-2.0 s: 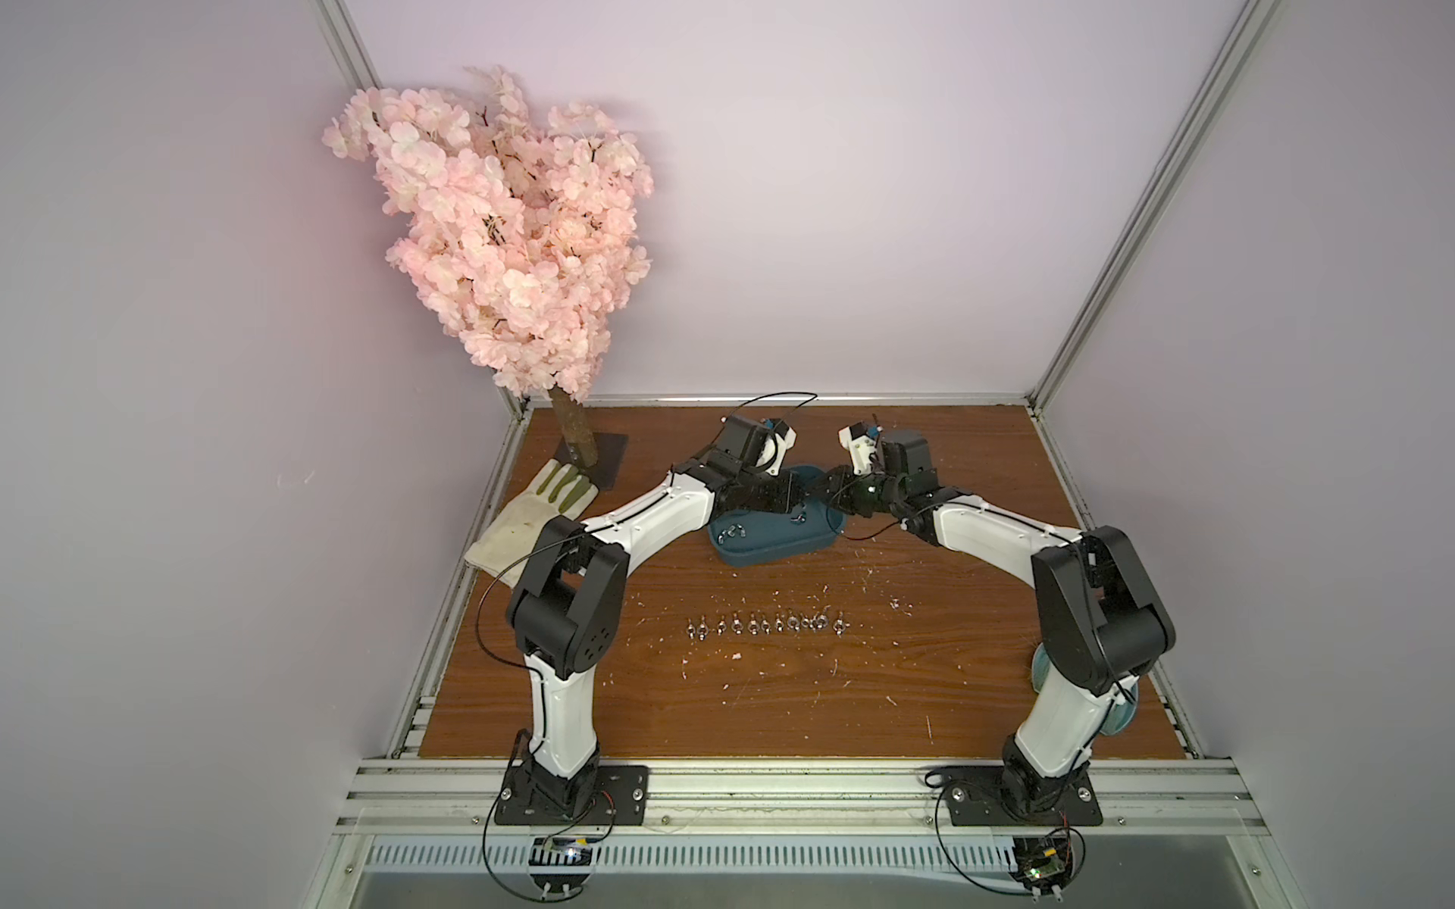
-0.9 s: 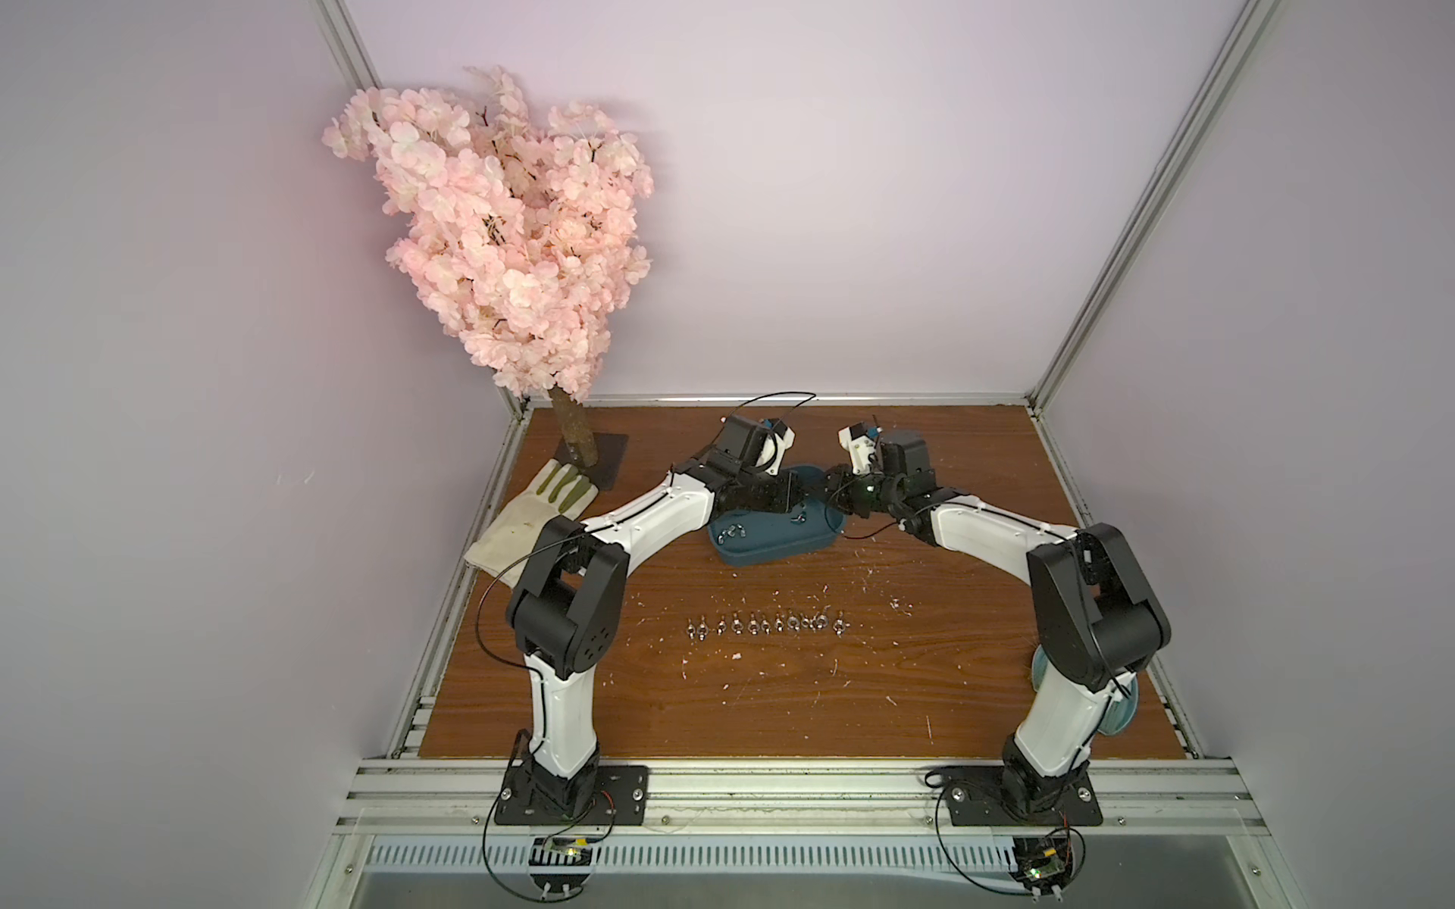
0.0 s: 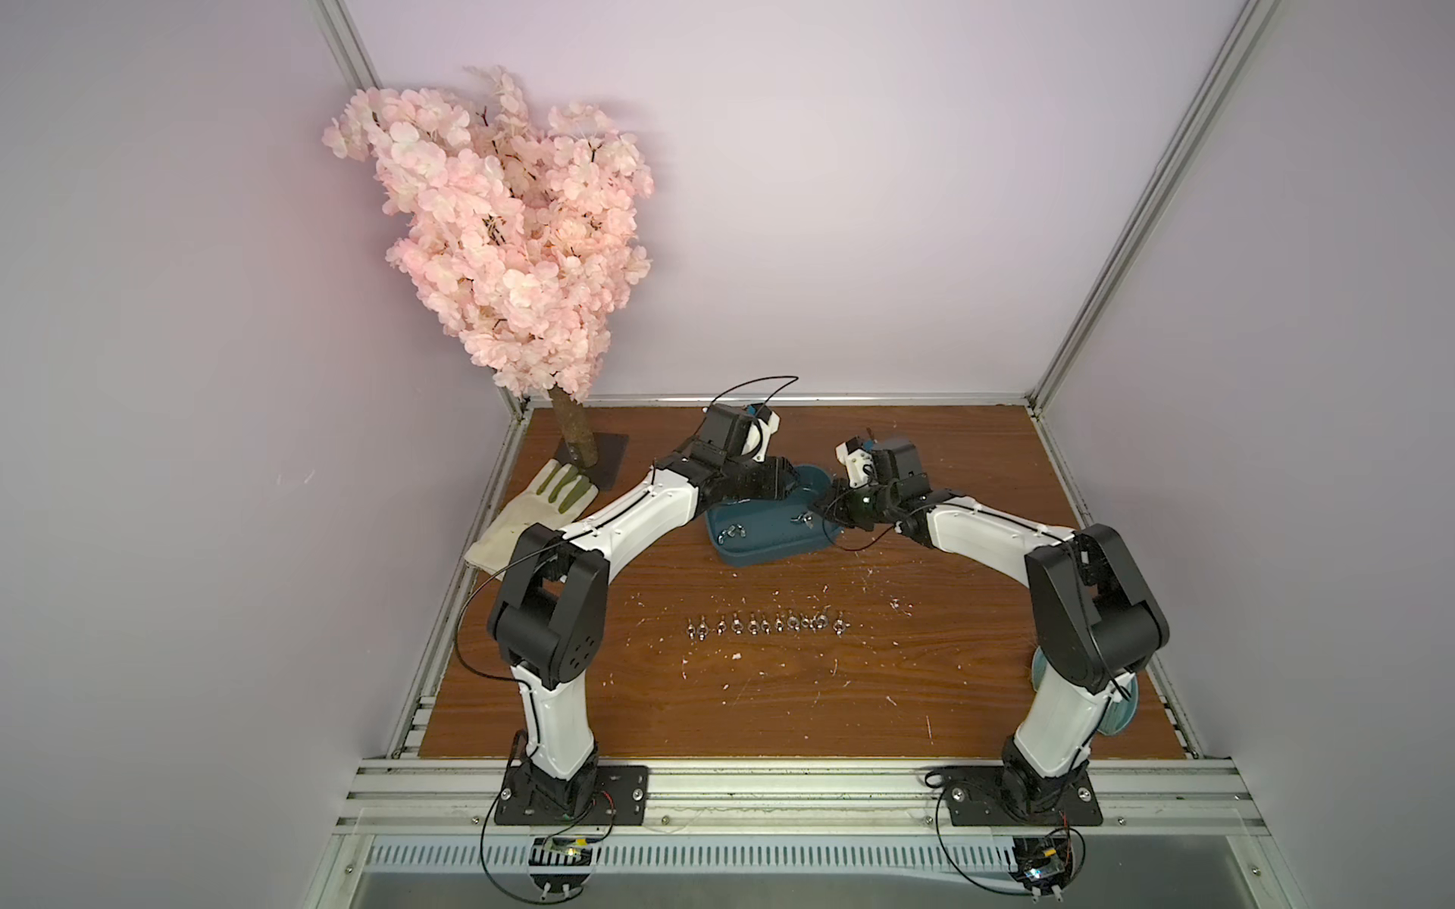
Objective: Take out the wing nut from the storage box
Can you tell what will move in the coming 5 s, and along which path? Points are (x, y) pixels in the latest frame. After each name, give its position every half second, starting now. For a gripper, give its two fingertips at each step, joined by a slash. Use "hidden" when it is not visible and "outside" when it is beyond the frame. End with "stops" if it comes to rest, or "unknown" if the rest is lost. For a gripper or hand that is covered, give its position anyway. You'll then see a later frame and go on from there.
metal wing nut: (809, 516) (845, 553) (853, 618) stops
metal wing nut: (800, 516) (800, 516) (800, 516) (800, 516) (800, 516) (800, 516) (800, 516) (798, 518) (742, 518) (737, 520) hidden
robot's left gripper: (781, 479)/(800, 478) (732, 473)/(776, 469) (724, 476)/(769, 471) (718, 483)/(765, 478) (712, 484)/(759, 478) (685, 505)/(721, 494) (695, 531)/(718, 521) (710, 538)/(713, 536) (718, 537)/(720, 535) (732, 544)/(733, 542) (716, 523)/(718, 522)
robot's right gripper: (811, 504)/(811, 505) (845, 540)/(846, 540) (848, 606)/(849, 606) (851, 603)/(852, 603) (843, 604)/(862, 603) (817, 555)/(865, 550) (811, 531)/(859, 527) (819, 522)/(868, 519) (840, 507)/(891, 510) (855, 502)/(907, 508) (859, 498)/(912, 505)

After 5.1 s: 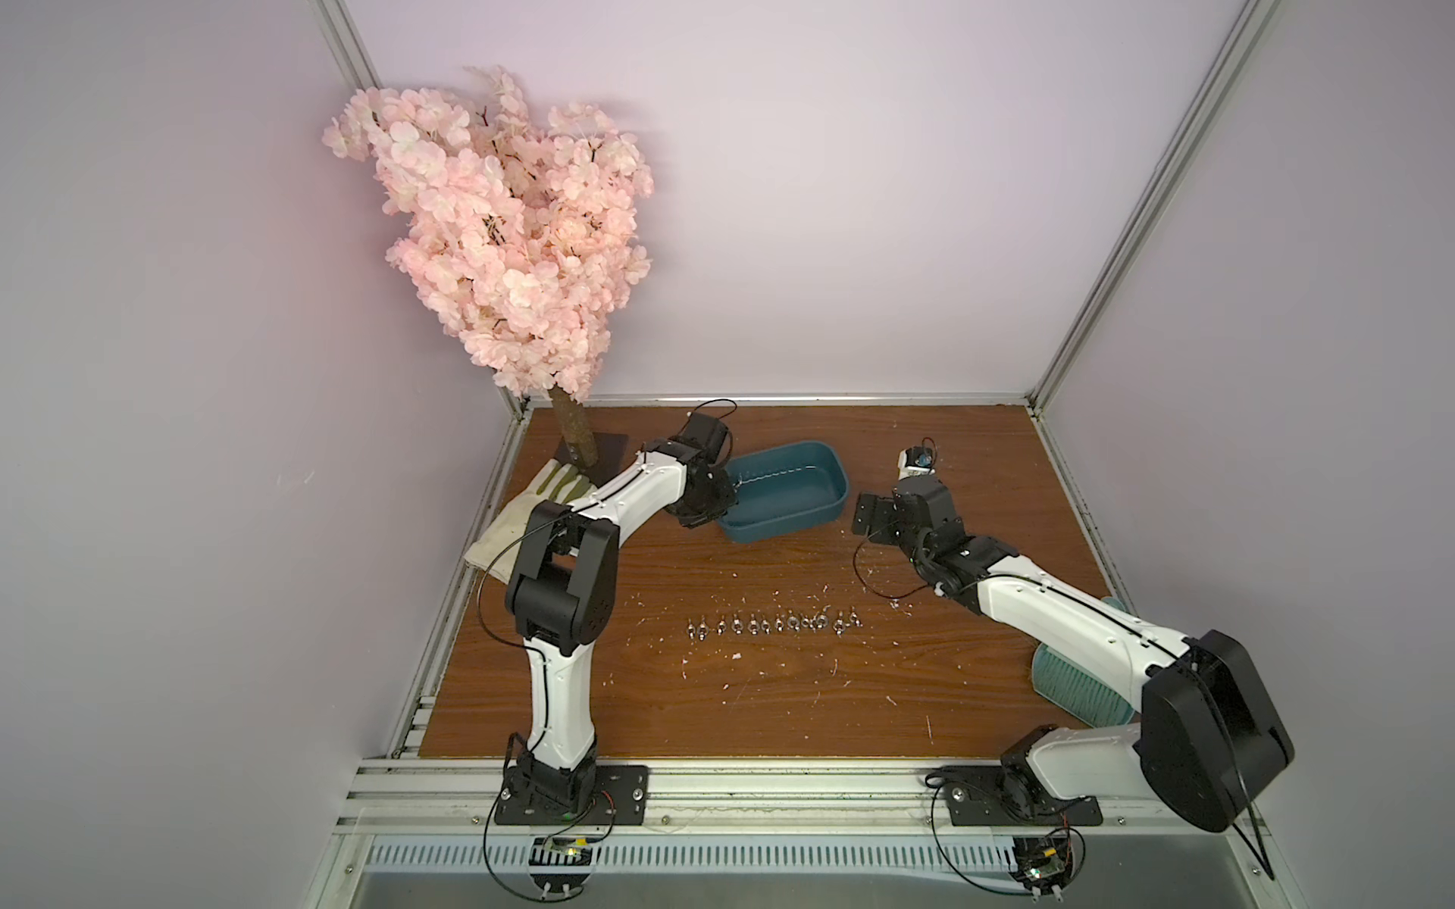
robot's left gripper: (721, 514)/(723, 513) (724, 516)/(726, 515) (713, 516)/(738, 512) (725, 483)/(747, 483) (746, 480)/(762, 479) (760, 488)/(774, 480) (759, 506)/(771, 495) (753, 506)/(765, 494) stops
robot's right gripper: (859, 499)/(912, 505) (846, 496)/(898, 501) (832, 492)/(883, 495) (816, 490)/(864, 490) (818, 490)/(866, 490) (834, 498)/(883, 499) (846, 494)/(896, 497) stops

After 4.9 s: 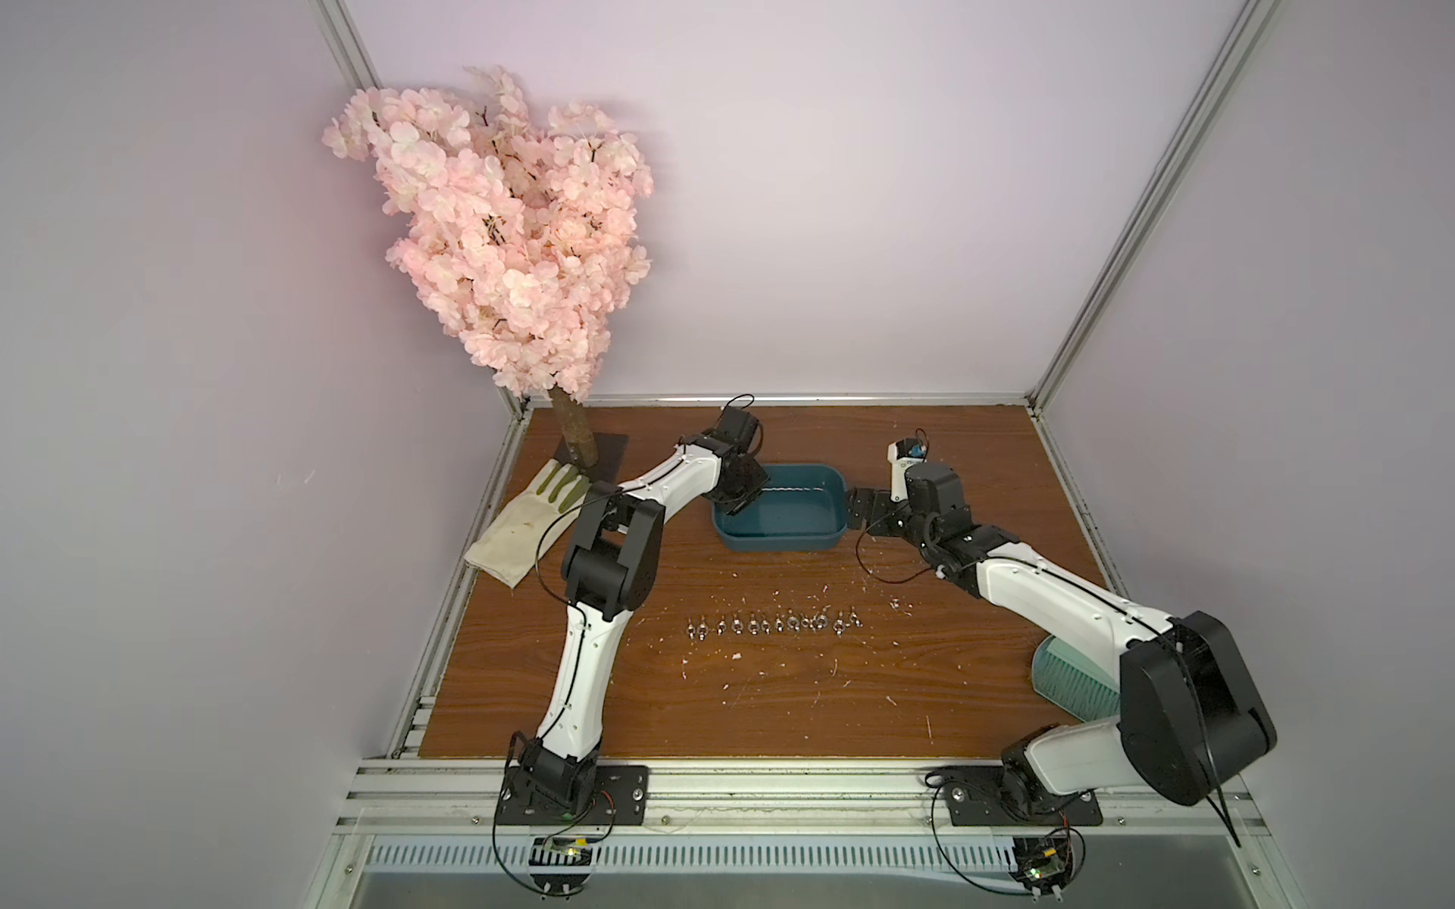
metal wing nut: hidden hidden (768, 493) (779, 493) (784, 493) (785, 493) (787, 493) (789, 493) (825, 525) (851, 583) (867, 619)
robot's left gripper: (754, 496)/(755, 495) (756, 493)/(757, 492) (772, 489)/(773, 489) (783, 495)/(784, 495) (786, 494)/(787, 494) (788, 494)/(789, 494) (788, 496)/(789, 496) (775, 497)/(793, 491) (726, 485)/(764, 469) (697, 472)/(741, 457) (682, 479)/(728, 464)
robot's right gripper: (847, 495)/(895, 498) (844, 496)/(891, 499) (807, 473)/(832, 472) (781, 480)/(793, 478) (783, 478)/(792, 477) (784, 478)/(791, 477) (786, 479)/(788, 479) (789, 480)/(790, 480) (822, 510)/(824, 510) (860, 573)/(862, 573) (865, 609)/(866, 609)

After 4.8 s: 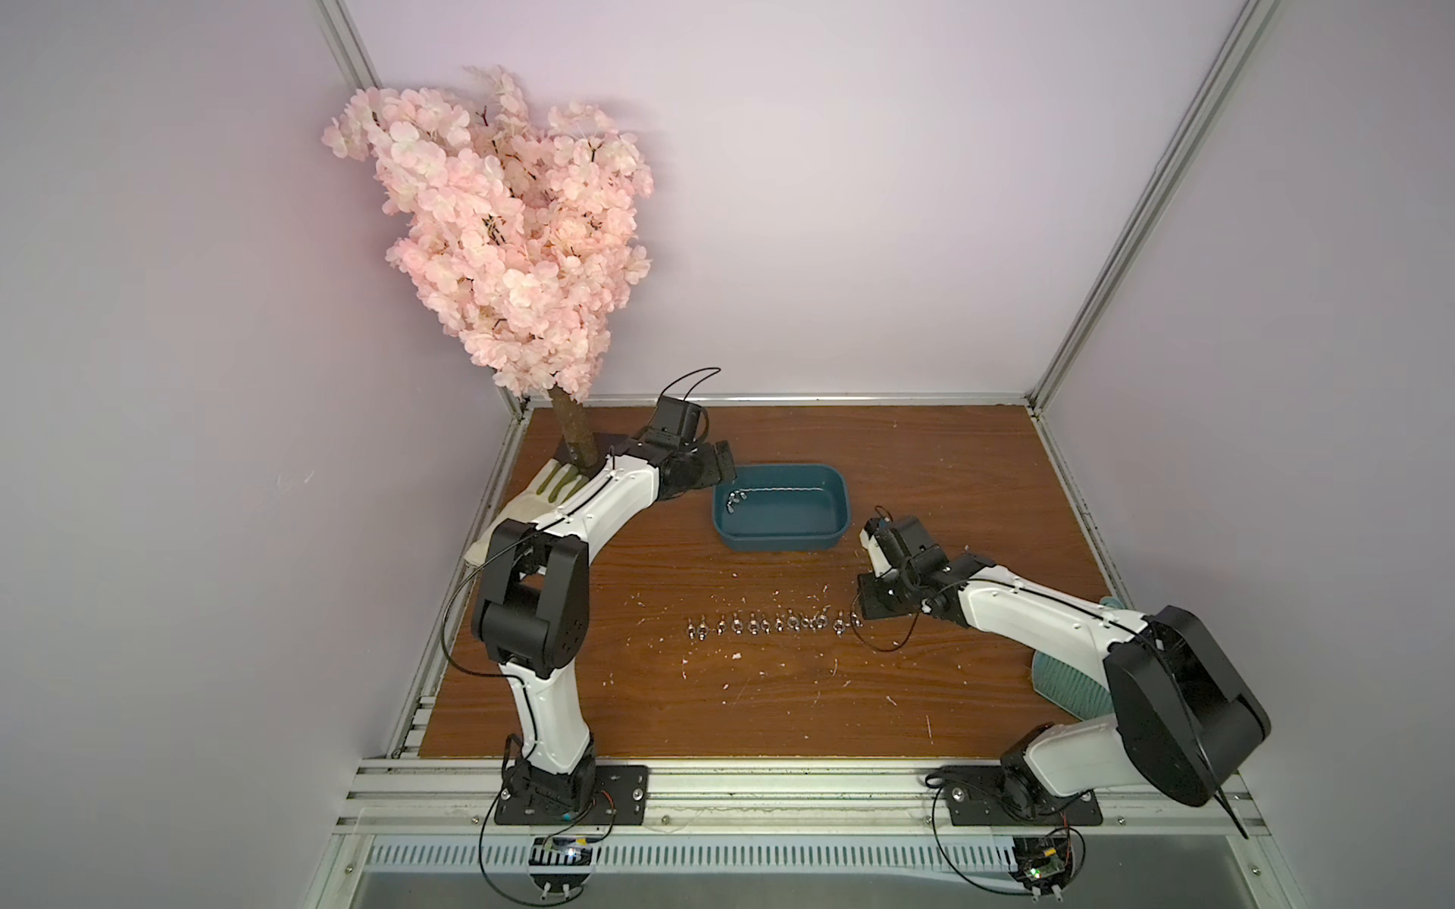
metal wing nut: (739, 495) (739, 495) (739, 495) hidden hidden hidden hidden hidden hidden (766, 500) (780, 499)
robot's left gripper: (683, 479)/(729, 463) (682, 479)/(728, 464) (691, 476)/(726, 468) (726, 486)/(744, 485) (727, 497)/(742, 498) (723, 499)/(738, 500) (720, 502)/(733, 504) (722, 500)/(733, 502) (728, 499)/(733, 499) (752, 494)/(755, 494) (781, 499)/(785, 499)
robot's right gripper: (862, 597)/(863, 597) (863, 612)/(869, 611) (842, 574)/(872, 570) (806, 510)/(853, 503) (801, 506)/(846, 499) (798, 501)/(844, 495) (796, 501)/(841, 495) (796, 501)/(841, 495) (796, 501)/(841, 495) (796, 501)/(831, 499) (797, 491)/(806, 492)

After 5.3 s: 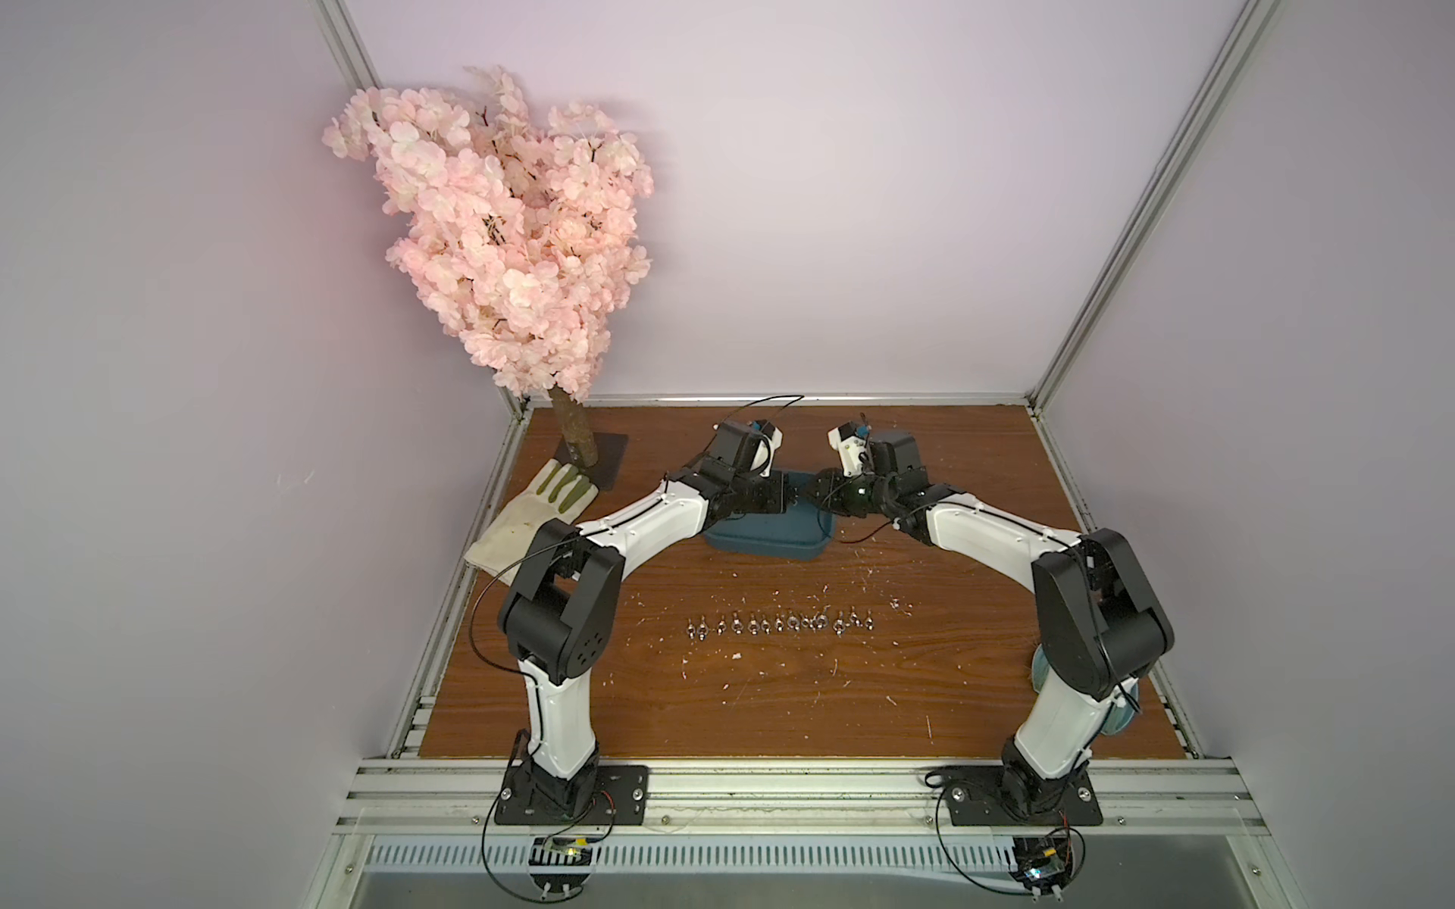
metal wing nut: (793, 498) (800, 498) (803, 498) (803, 498) (803, 498) (803, 498) (804, 500) (821, 519) (863, 559) (881, 616) (887, 632)
robot's left gripper: (792, 494)/(796, 494) (797, 494)/(801, 494) (798, 492)/(802, 492) (798, 492)/(802, 492) (799, 492)/(802, 492) (799, 492)/(802, 492) (796, 492)/(805, 491) (759, 481)/(797, 477) (724, 466)/(771, 461) (708, 467)/(755, 458) (707, 468)/(754, 460)
robot's right gripper: (799, 488)/(806, 491) (804, 483)/(809, 486) (802, 486)/(803, 486) (802, 485)/(802, 485) (802, 488)/(809, 493) (801, 490)/(804, 493) (804, 487)/(804, 488) (824, 506)/(825, 507) (870, 550)/(872, 550) (884, 611)/(886, 611) (879, 616)/(886, 616)

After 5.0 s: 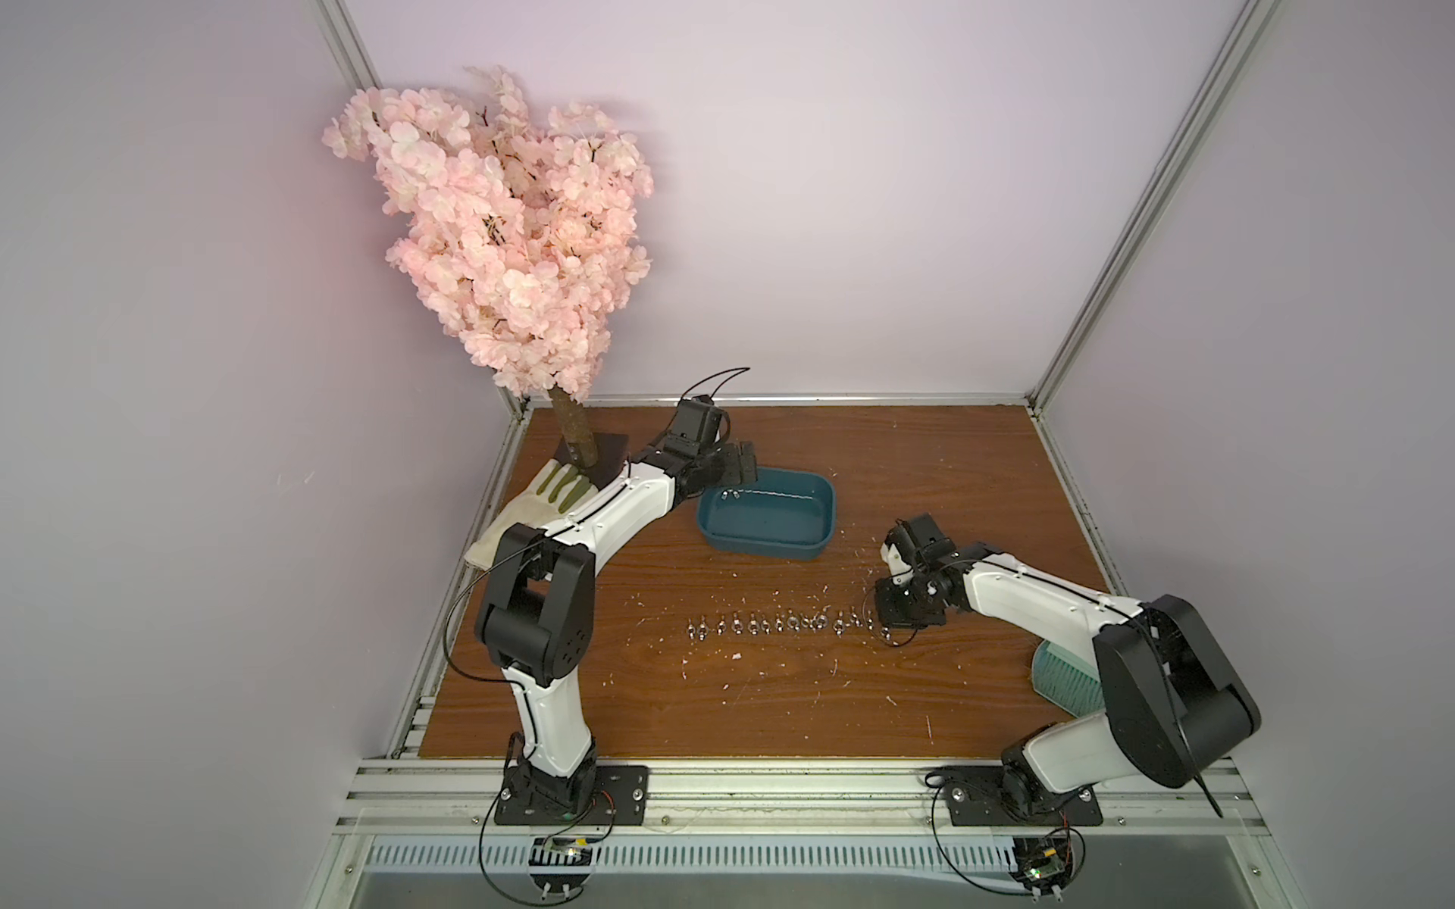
robot's left gripper: (707, 468)/(754, 460) (715, 469)/(747, 470) (716, 488)/(735, 492) (717, 486)/(737, 493) (720, 492)/(740, 498) (734, 498)/(754, 502) (722, 479)/(750, 480) (664, 479)/(709, 465) (652, 488)/(697, 470) (650, 493)/(696, 475) (650, 500)/(696, 482)
robot's right gripper: (879, 616)/(886, 616) (847, 552)/(881, 552) (812, 501)/(855, 499) (806, 490)/(848, 488) (805, 491)/(846, 490) (805, 489)/(847, 489) (802, 486)/(836, 484) (744, 501)/(763, 493) (724, 497)/(737, 489) (720, 493)/(732, 487) (722, 486)/(724, 485)

